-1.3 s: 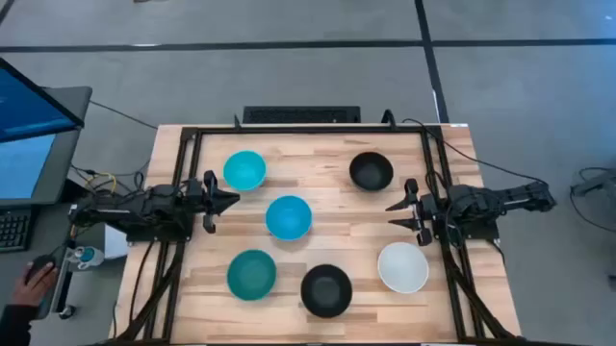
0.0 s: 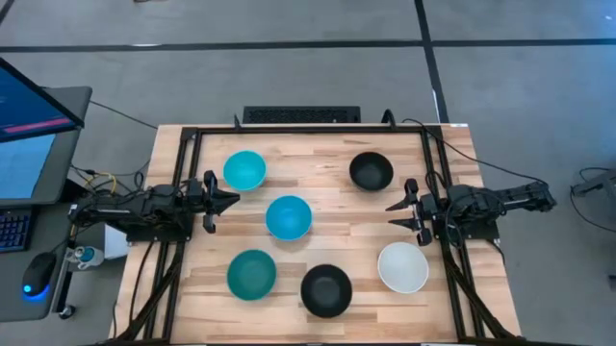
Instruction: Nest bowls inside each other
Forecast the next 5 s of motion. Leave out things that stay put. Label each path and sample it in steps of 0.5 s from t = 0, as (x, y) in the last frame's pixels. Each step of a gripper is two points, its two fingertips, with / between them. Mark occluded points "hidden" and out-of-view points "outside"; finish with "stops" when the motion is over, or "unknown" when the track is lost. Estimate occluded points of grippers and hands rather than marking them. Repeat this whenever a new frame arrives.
robot's right gripper: (388, 222)/(386, 210) (388, 222)/(386, 210) (388, 222)/(386, 210) (388, 222)/(386, 210) (388, 222)/(386, 210) (388, 222)/(386, 210) (388, 222)/(386, 210) (388, 222)/(386, 210) (388, 221)/(386, 209) (389, 219)/(386, 211) (388, 208)/(385, 204)

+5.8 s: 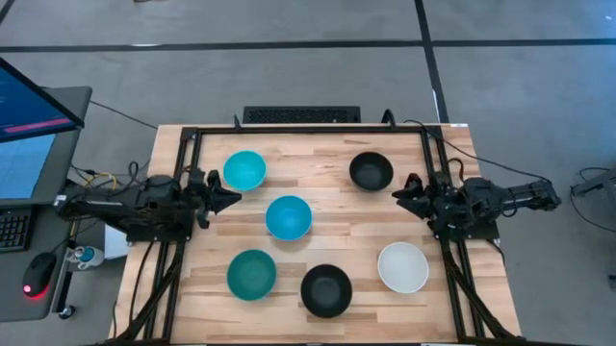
robot's left gripper: (243, 196)/(243, 197) (265, 179)/(265, 182) (270, 173)/(270, 175) (274, 185)/(274, 187) (282, 163)/(282, 165) (285, 163)/(285, 165) (286, 162)/(287, 164) stops
robot's right gripper: (397, 201)/(392, 193) (387, 195)/(385, 183) (379, 200)/(377, 186) (375, 193)/(376, 180) (372, 187)/(374, 176) (367, 193)/(368, 183) (365, 189)/(366, 180) (364, 192)/(365, 182) (361, 192)/(363, 183) (359, 193)/(360, 185) (357, 187)/(357, 187)

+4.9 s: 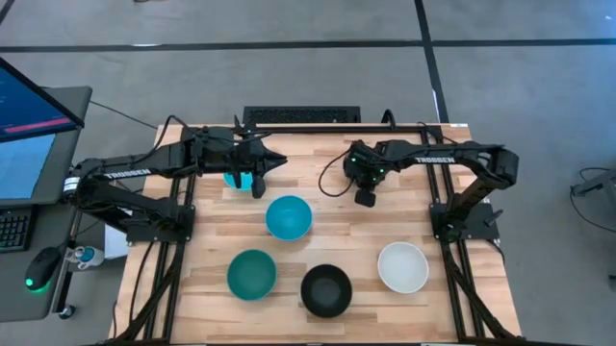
black bowl: (365, 167) (353, 171) (329, 173) (325, 181) (312, 194) (296, 189) (280, 203) (273, 210) (276, 212) (285, 211) (294, 206)
blue bowl: (289, 217) (289, 217) (289, 217) (289, 217) (283, 219) (269, 223) (269, 223) (269, 222) (276, 219) (286, 215) hidden
robot's left gripper: (287, 158)/(287, 160) (287, 158)/(287, 160) (282, 159)/(282, 161) (244, 177)/(244, 179) (229, 177)/(228, 179) (227, 178)/(227, 181) (221, 177)/(221, 179) (215, 176)/(215, 178) stops
robot's right gripper: (358, 188)/(359, 187) (347, 192)/(347, 192) (327, 196)/(327, 196) (322, 204)/(322, 204) (311, 218)/(311, 217) (298, 216)/(298, 215) (281, 227)/(281, 227) (274, 232)/(274, 232) (274, 237)/(274, 237) (289, 237)/(289, 236) (298, 230)/(298, 229)

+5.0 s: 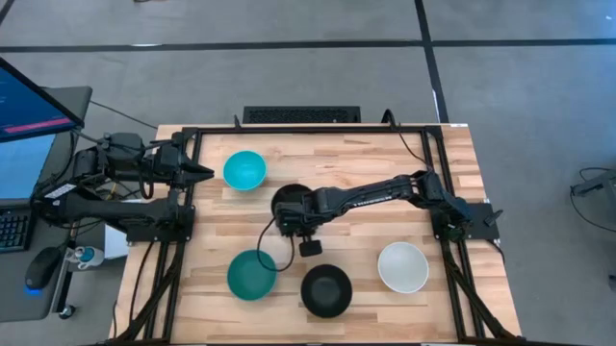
robot's left gripper: (215, 173)/(215, 176) (215, 172)/(215, 175) (215, 173)/(215, 175) (215, 174)/(215, 176) (223, 178)/(223, 180) (236, 176)/(236, 178) (259, 161)/(259, 163) (259, 161)/(260, 162) (259, 175)/(260, 176) (256, 179)/(256, 180) (264, 184)/(265, 185)
robot's right gripper: (298, 230)/(298, 229) (302, 231)/(301, 226) (309, 229)/(308, 222) (304, 226)/(302, 219) (312, 224)/(309, 217) (329, 207)/(326, 198) (347, 169)/(345, 159) (325, 160)/(324, 152) (322, 153)/(321, 145) stops

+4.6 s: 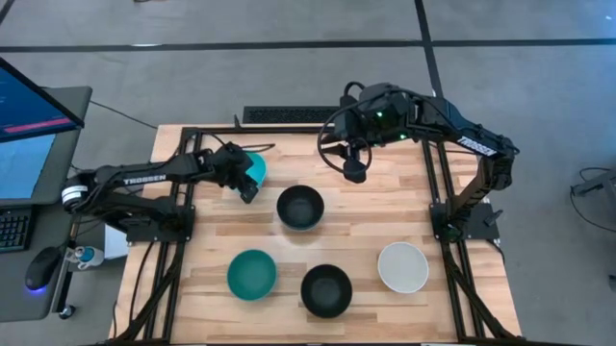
turquoise bowl: (244, 170) (244, 170) (244, 170) (244, 170) (244, 169) (245, 168) (249, 161) (260, 150) (280, 159) (293, 162) (299, 182)
robot's left gripper: (257, 182)/(258, 183) (264, 184)/(265, 185) (263, 181)/(263, 181) (271, 179)/(271, 179) (255, 175)/(258, 179) (259, 182)/(261, 186) (260, 178)/(260, 178) (261, 167)/(261, 167) (284, 177)/(284, 177) (300, 172)/(300, 172) (307, 202)/(307, 202)
robot's right gripper: (320, 152)/(320, 143) (319, 151)/(319, 142) (319, 151)/(319, 142) (319, 151)/(319, 142) (319, 151)/(319, 143) (319, 152)/(319, 143) (320, 150)/(320, 142) (330, 161)/(329, 153) (344, 154)/(343, 147) (367, 163)/(365, 158) (367, 178)/(366, 174)

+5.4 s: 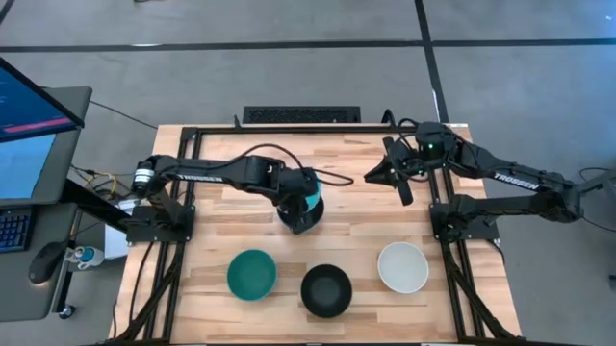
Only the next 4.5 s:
turquoise bowl: (298, 193) (298, 199) (299, 202) (301, 205) stops
robot's left gripper: (306, 210)/(306, 210) (305, 217)/(305, 217) (312, 219)/(312, 220) (311, 225)/(311, 226) (315, 225)/(317, 229) (327, 216)/(328, 222) (343, 202)/(344, 208) (364, 211)/(365, 217) (375, 210)/(376, 216) (375, 211)/(375, 217)
robot's right gripper: (365, 181)/(364, 177) (365, 184)/(363, 180) (364, 184)/(363, 180) (364, 184)/(363, 180) (365, 184)/(363, 180) (370, 196)/(368, 192) (392, 202)/(390, 198) (405, 211)/(403, 207) (408, 218)/(406, 215) (417, 239)/(417, 236)

